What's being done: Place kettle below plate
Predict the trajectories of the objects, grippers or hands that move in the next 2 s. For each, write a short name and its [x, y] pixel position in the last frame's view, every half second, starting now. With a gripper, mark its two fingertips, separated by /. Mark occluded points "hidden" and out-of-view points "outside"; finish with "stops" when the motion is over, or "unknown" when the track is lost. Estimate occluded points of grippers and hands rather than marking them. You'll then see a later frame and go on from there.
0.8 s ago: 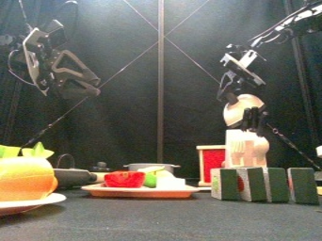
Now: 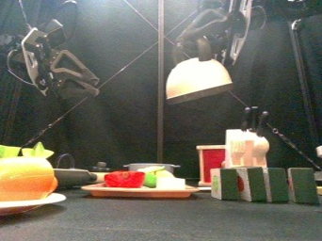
white kettle with gray handle: [198, 75] [191, 111] [179, 141] [148, 154] [130, 161]
left gripper: [99, 80]/[98, 92] [93, 80]/[93, 92] [88, 79]/[89, 91] stops
right gripper: [178, 42]/[180, 49] [159, 48]/[158, 58] [147, 59]/[143, 70] [158, 92]/[155, 92] [164, 111]/[162, 105]

